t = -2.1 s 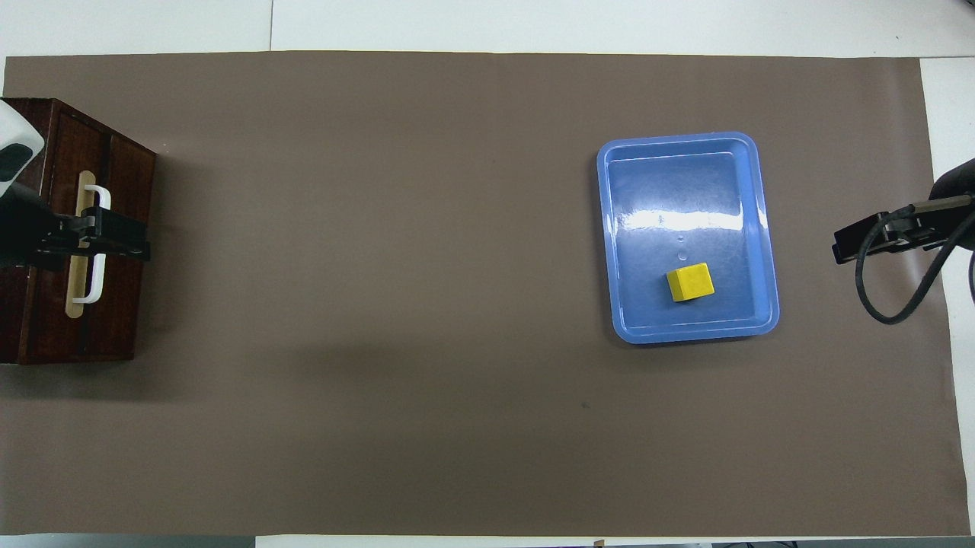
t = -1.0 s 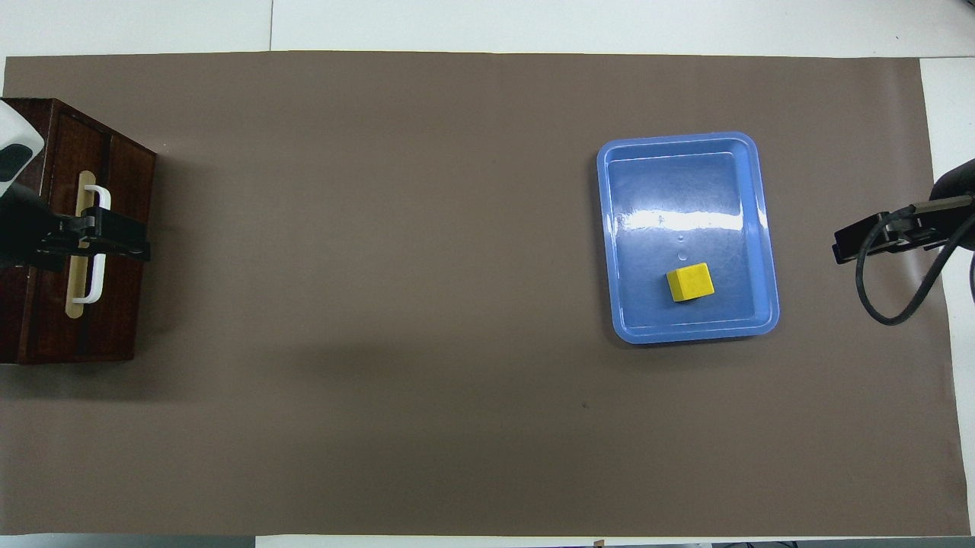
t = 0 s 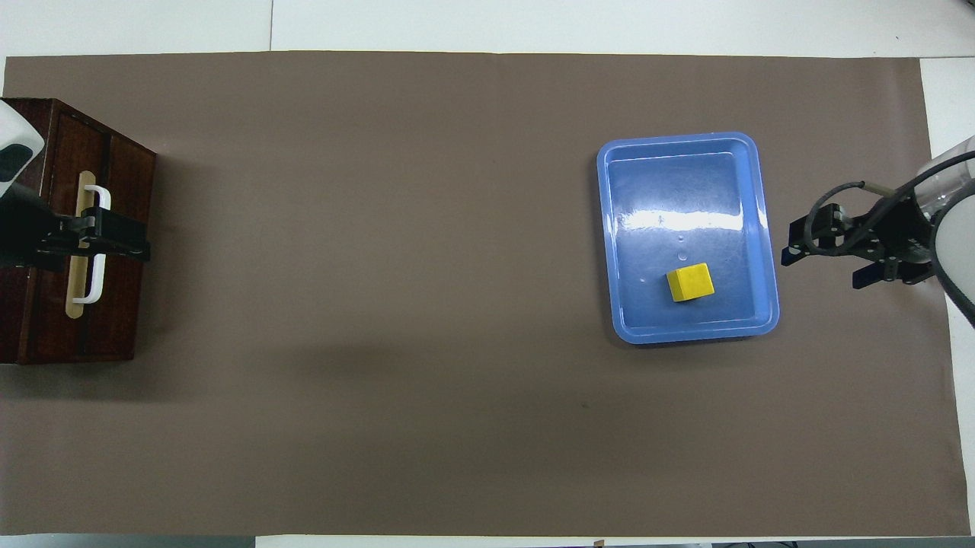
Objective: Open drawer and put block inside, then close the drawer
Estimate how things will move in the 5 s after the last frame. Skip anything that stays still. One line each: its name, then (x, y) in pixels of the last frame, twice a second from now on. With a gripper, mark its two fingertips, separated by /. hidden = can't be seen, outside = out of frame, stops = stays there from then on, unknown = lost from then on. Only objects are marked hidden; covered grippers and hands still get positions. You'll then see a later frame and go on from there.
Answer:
yellow block: (690, 282) (690, 282) (690, 282) (690, 282) (690, 282) (691, 285) (693, 275) (645, 241) (525, 230) (436, 238) (431, 226)
robot's left gripper: (141, 250)/(60, 260) (141, 250)/(60, 260) (141, 250)/(60, 260) (141, 250)/(60, 260) (141, 250)/(60, 260) (141, 250)/(60, 260) (141, 250)/(60, 260) (141, 250)/(60, 260) (146, 231)/(63, 233) (167, 210)/(93, 196) (153, 223)/(84, 205)
robot's right gripper: (812, 291)/(757, 255) (754, 306)/(725, 253) (738, 301)/(715, 249) (714, 307)/(692, 256) (711, 314)/(689, 263) (700, 305)/(688, 275) (704, 295)/(692, 265) (669, 250)/(654, 216) (527, 251)/(515, 212) (433, 258)/(429, 218) (435, 246)/(434, 206)

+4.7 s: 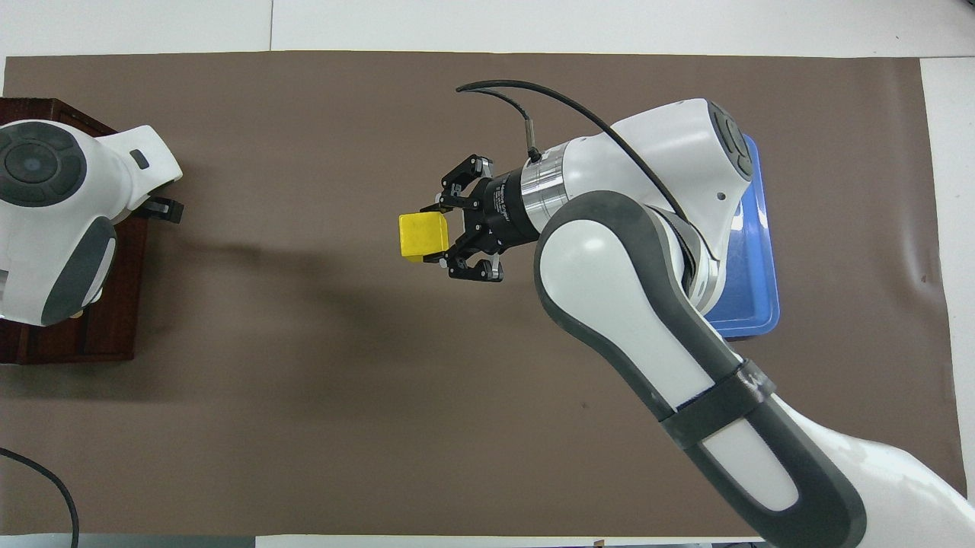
yellow block: (424, 234) (437, 219) (446, 213) (451, 210) (452, 210) (447, 214) (439, 219) (443, 215) (434, 216) (187, 174) (109, 210)
wooden drawer with white handle: (67, 237) (75, 237) (112, 236) (125, 236) stops
robot's left gripper: (150, 211)/(78, 193) (169, 233)/(102, 217) (291, 227)/(228, 223) (284, 221)/(219, 225) (319, 193)/(271, 243) (401, 196)/(394, 264) (426, 176)/(429, 245) (433, 196)/(434, 237) (421, 197)/(423, 237) (186, 152)/(182, 197) (99, 186)/(98, 225)
robot's right gripper: (429, 255)/(427, 214) (443, 240)/(442, 200) (448, 236)/(448, 196) (455, 232)/(456, 192) (456, 232)/(456, 192) (450, 236)/(450, 196) (442, 243)/(441, 202) (446, 236)/(446, 196) (447, 243)/(446, 190) (473, 237)/(473, 168) (616, 243)/(580, 181)

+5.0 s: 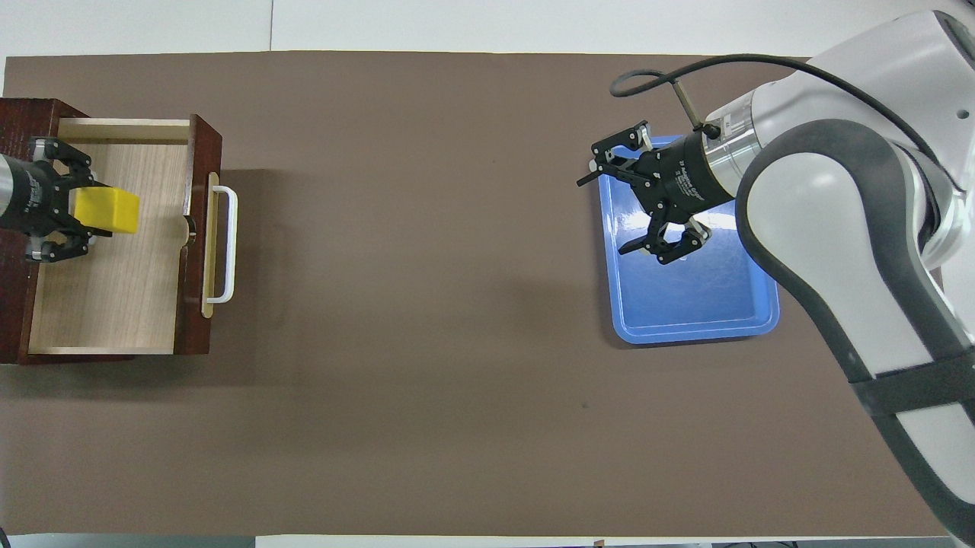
yellow block: (108, 210) (133, 230) hidden hidden hidden hidden (119, 234) (119, 234) (125, 234) hidden hidden
wooden drawer with white handle: (125, 236) (125, 236) (125, 236) (121, 236) (118, 236) (114, 236) (111, 236) (110, 236) (110, 236) (92, 236) (63, 235)
robot's left gripper: (97, 184)/(96, 224) (105, 189)/(105, 252) (226, 189)/(219, 251) (209, 187)/(199, 248) (209, 187)/(199, 248) (209, 187)/(199, 248) (193, 185)/(181, 246) (172, 172)/(153, 235) (190, 168)/(178, 233) (175, 183)/(162, 245) (59, 187)/(37, 248)
robot's right gripper: (613, 243)/(578, 179) (771, 231)/(702, 218) (891, 239)/(814, 248) (923, 279)/(841, 286) (933, 282)/(850, 286) (933, 275)/(850, 279) (932, 273)/(849, 278) (929, 265)/(847, 270) stops

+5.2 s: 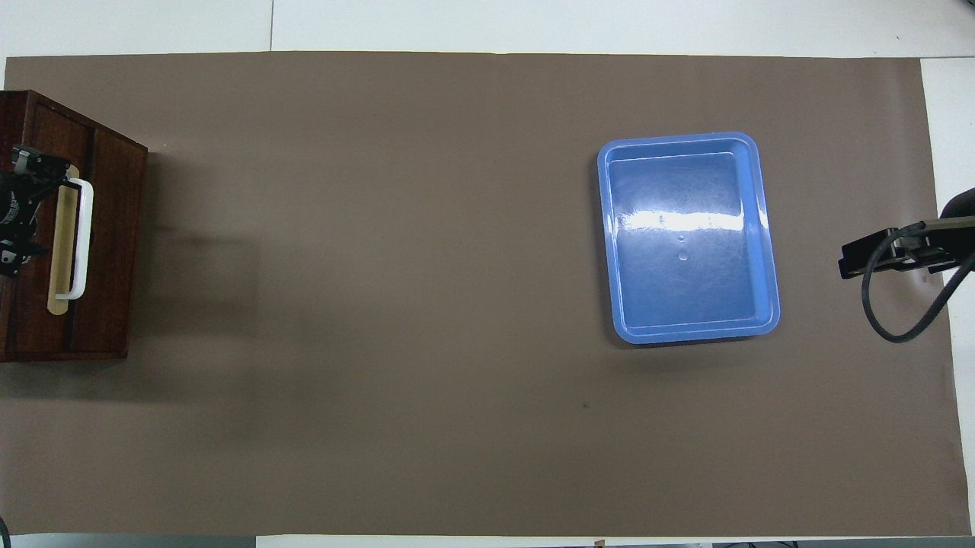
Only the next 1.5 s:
robot's left gripper: (68, 185)/(40, 245) (95, 165)/(42, 221) (121, 228)/(41, 247) (134, 242)/(49, 249)

